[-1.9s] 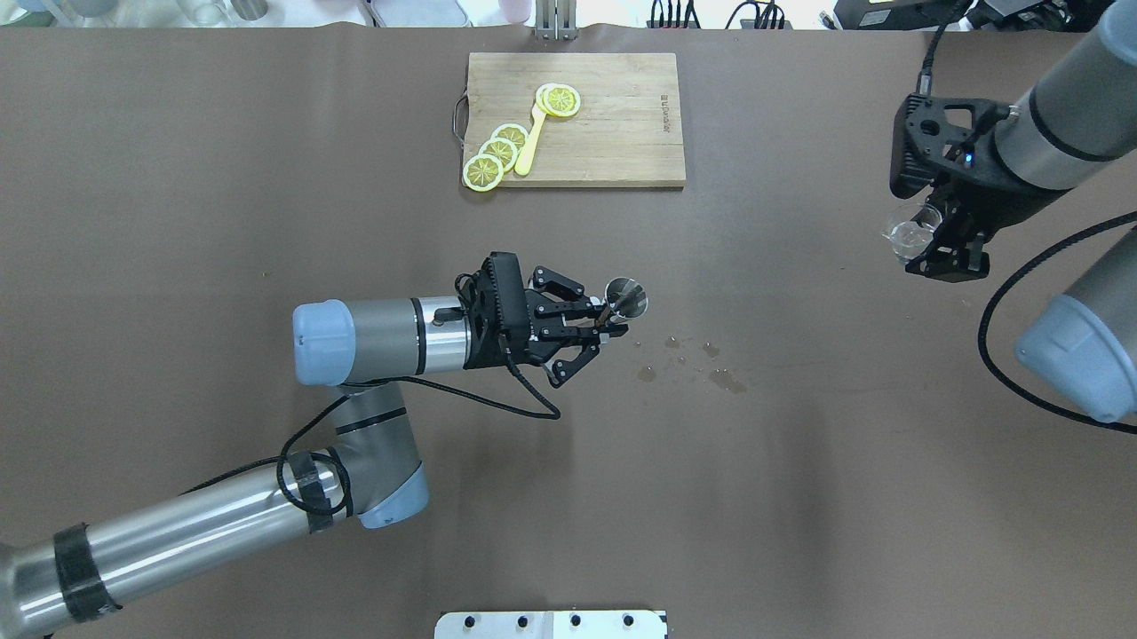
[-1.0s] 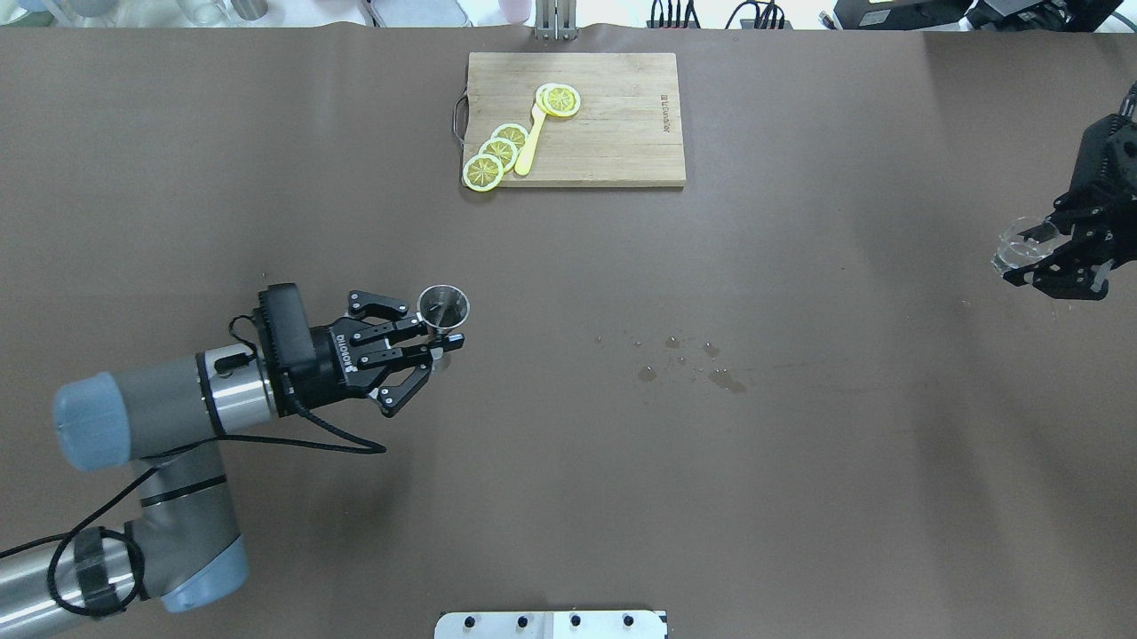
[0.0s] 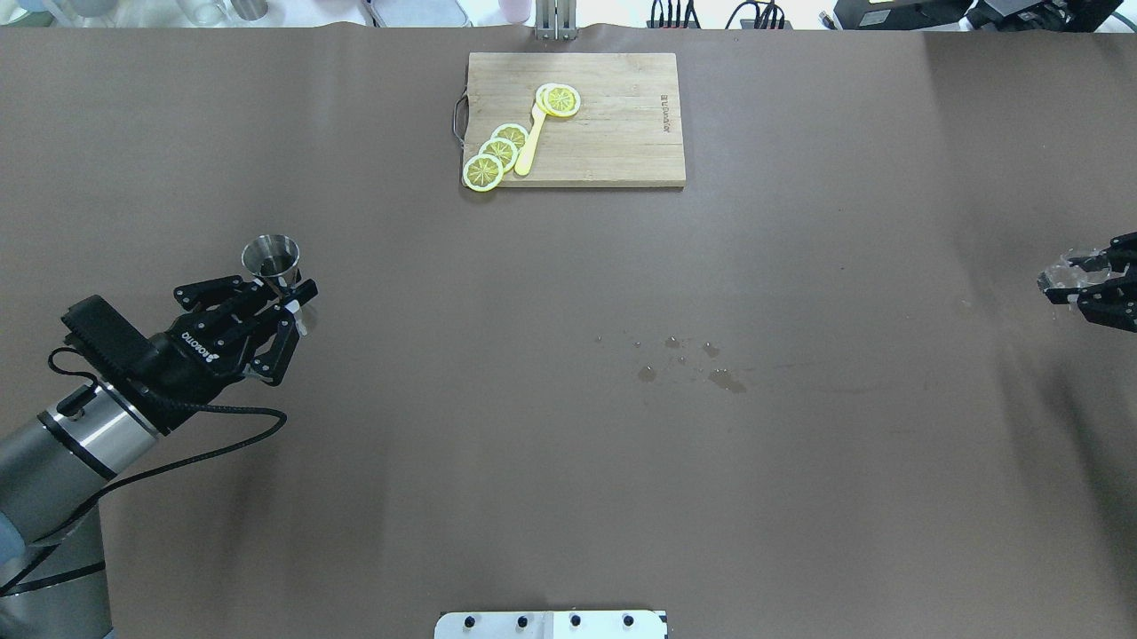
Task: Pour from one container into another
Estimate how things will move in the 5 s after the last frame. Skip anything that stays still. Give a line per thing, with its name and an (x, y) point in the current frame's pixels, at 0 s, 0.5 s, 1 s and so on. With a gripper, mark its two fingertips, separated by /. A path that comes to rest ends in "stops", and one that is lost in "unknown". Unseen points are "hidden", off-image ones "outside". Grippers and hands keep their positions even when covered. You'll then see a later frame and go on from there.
steel double-cone jigger: (282, 284) (252, 253) (211, 215) (160, 199) (123, 203) (98, 218) (102, 238) (98, 251) (89, 261) (80, 271) (69, 287)
small clear glass cup: (1071, 273) (1089, 278) (1100, 287) (1085, 291) (1069, 297) (1057, 305) (1050, 312) (1047, 316) stops
robot's left gripper: (304, 273)/(317, 284) (268, 246)/(284, 254) (222, 210)/(240, 214) (162, 188)/(180, 188) (118, 196)/(136, 192) (96, 211)/(113, 205) (100, 232)/(116, 225) (108, 244)/(123, 237) (98, 252)/(113, 245) (76, 262)/(91, 255) (66, 277)/(81, 270)
robot's right gripper: (1043, 295)/(1057, 267) (1060, 296)/(1077, 271) (1076, 303)/(1095, 280) (1059, 305)/(1077, 283) (1039, 313)/(1055, 291) (1031, 320)/(1047, 297) (1026, 327)/(1041, 304) (1024, 333)/(1038, 309) (1022, 335)/(1037, 311) (1022, 335)/(1036, 312) (1025, 347)/(1050, 303)

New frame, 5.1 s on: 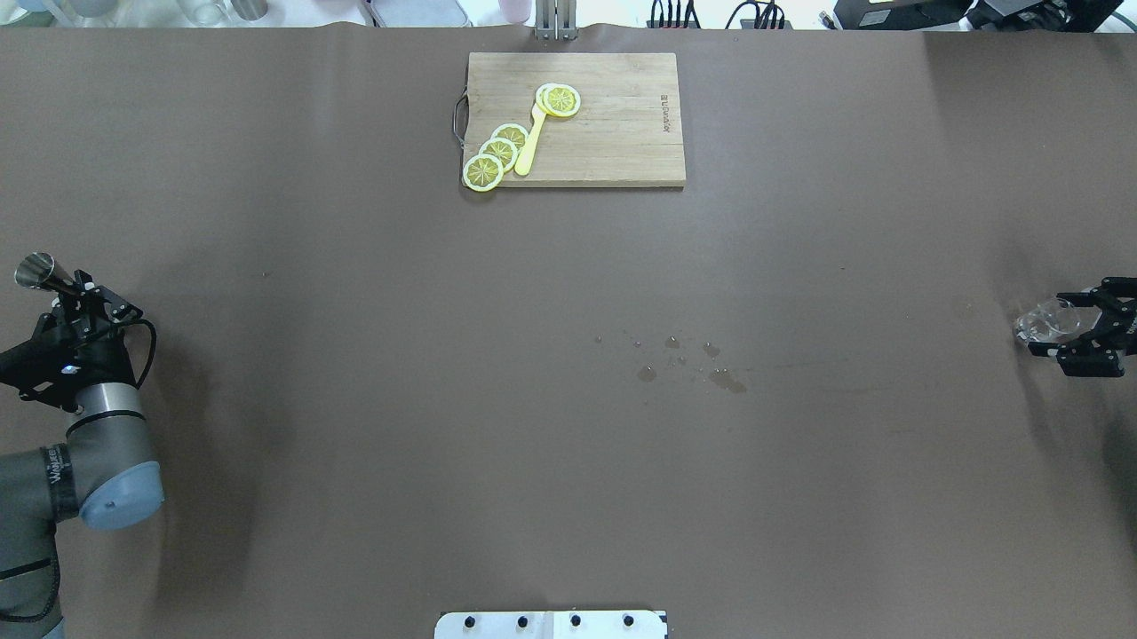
robot's left gripper: (67, 279)/(81, 272) (68, 283)/(85, 275) (60, 289)/(99, 271) (45, 296)/(112, 266) (0, 292)/(73, 263) outside/(54, 251) (8, 260)/(98, 240) (133, 252)/(221, 248) (261, 256)/(338, 280) (295, 245)/(360, 288) (229, 193)/(286, 245)
robot's right gripper: (1025, 348)/(1052, 303) (1040, 361)/(1065, 315) (1085, 401)/(1105, 354) (1133, 435)/outside outside outside outside outside outside outside outside

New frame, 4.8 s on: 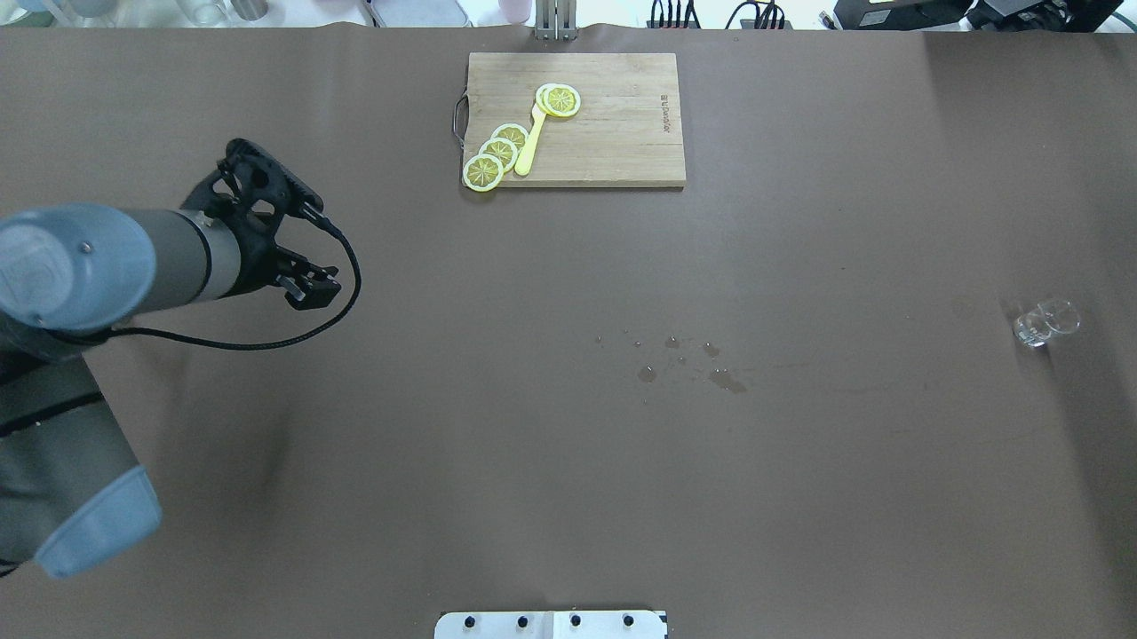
robot's left gripper: (268, 220)/(327, 270) (128, 159)/(185, 212) outside outside outside outside stops

